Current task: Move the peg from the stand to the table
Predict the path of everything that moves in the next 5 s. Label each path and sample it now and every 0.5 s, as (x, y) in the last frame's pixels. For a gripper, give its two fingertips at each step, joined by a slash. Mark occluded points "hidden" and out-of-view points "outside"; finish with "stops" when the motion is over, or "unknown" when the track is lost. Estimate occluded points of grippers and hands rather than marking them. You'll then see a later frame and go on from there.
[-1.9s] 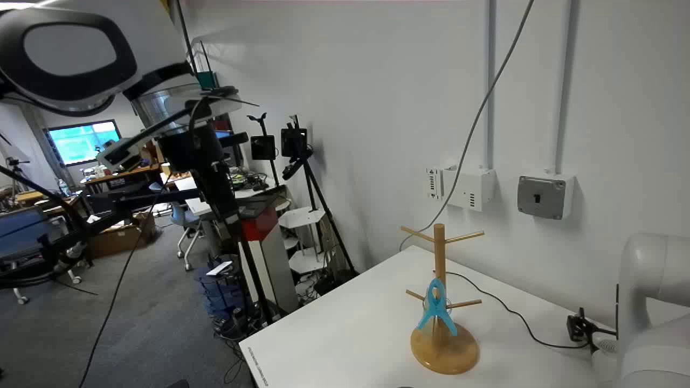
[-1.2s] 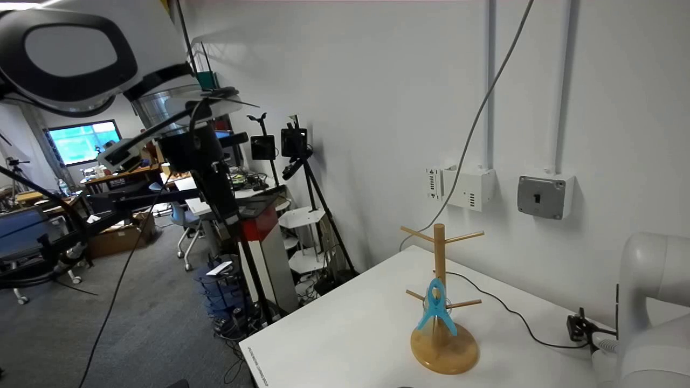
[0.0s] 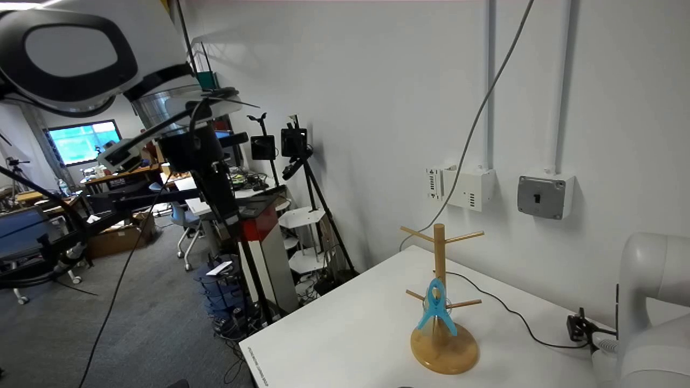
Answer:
gripper: (239, 234)/(226, 221) (241, 251)/(229, 235) (267, 276)/(254, 256) (310, 287)/(294, 267) (311, 288)/(295, 268) (315, 302)/(298, 281) (340, 314)/(320, 293) (372, 329)/(349, 305) (392, 324)/(365, 301) (403, 317)/(374, 296) (409, 335)/(380, 312)

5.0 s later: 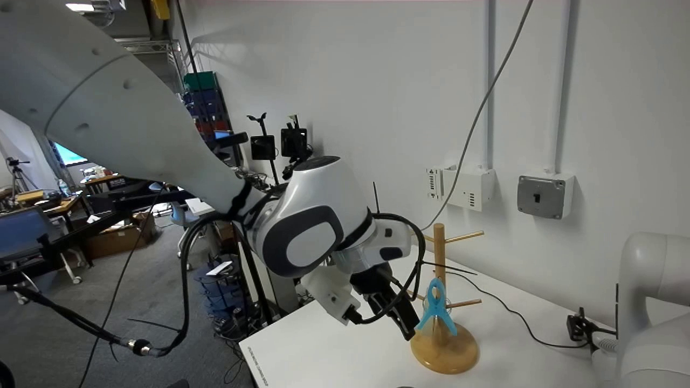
blue plastic peg: (437, 307) (437, 307) (437, 307) (437, 307) (437, 307) (441, 306) (442, 304) (443, 295) (448, 300) (442, 313) (432, 328)
gripper: (409, 335)/(380, 312) (422, 333)/(391, 311) (437, 323)/(406, 301) (455, 322)/(420, 300) (456, 319)/(423, 298) (454, 315)/(439, 305) (458, 315)/(448, 308) (459, 302)/(448, 296) (465, 306)/(453, 299) (472, 315)/(460, 308) (477, 325)/(464, 317)

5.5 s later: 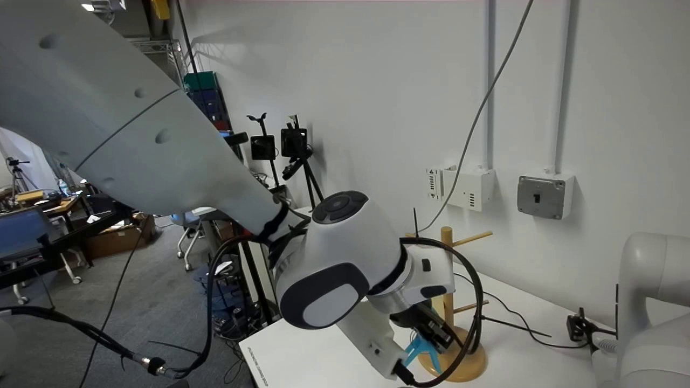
blue plastic peg: (422, 344) (409, 362) (399, 379) (398, 383) (403, 381) (416, 378) (429, 375) (440, 373) stops
gripper: (442, 348)/(431, 340) (420, 368)/(410, 359) outside/(404, 382) outside/(402, 381) outside/(406, 382) outside outside/(402, 384) outside/(400, 380) (443, 383)/(408, 354) (445, 331)/(409, 309) (440, 294)/(405, 276)

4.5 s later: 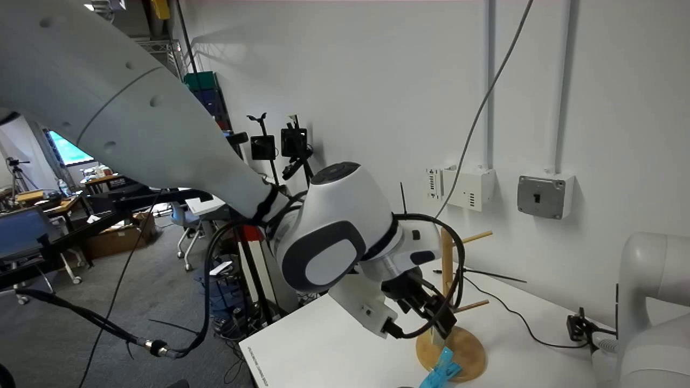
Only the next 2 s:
gripper: (445, 334)/(410, 312) (441, 296)/(406, 278) (425, 267)/(393, 251) (422, 257)/(390, 241) (421, 257)/(389, 241)

